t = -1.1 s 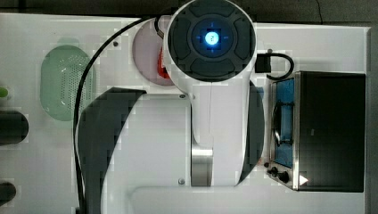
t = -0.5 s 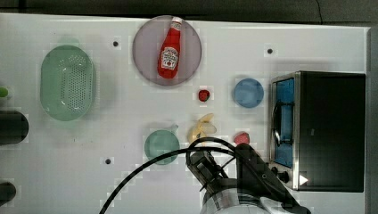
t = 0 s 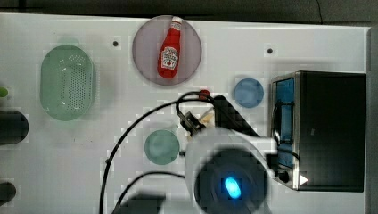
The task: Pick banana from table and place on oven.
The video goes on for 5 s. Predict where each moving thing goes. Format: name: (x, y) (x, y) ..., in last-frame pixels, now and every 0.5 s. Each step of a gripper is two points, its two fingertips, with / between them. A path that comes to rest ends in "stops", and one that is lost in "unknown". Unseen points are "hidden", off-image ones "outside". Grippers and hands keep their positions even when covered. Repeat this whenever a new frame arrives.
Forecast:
peeled toy banana: (202, 130) hidden hidden (202, 130) hidden hidden hidden hidden (255, 99) hidden hidden
gripper: (220, 155)/(195, 125) (208, 143)/(187, 121) (210, 133)/(192, 113) (208, 142)/(192, 124) (203, 140)/(192, 129) (200, 130)/(193, 122) (204, 125)/(196, 117) (217, 125)/(206, 112) (248, 112)/(238, 98) (313, 130)/(303, 117) (359, 138)/(349, 129)

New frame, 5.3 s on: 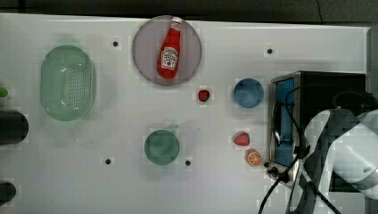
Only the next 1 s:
gripper: (344, 143)/(332, 132) (355, 141)/(329, 120) (366, 129)/(334, 107)

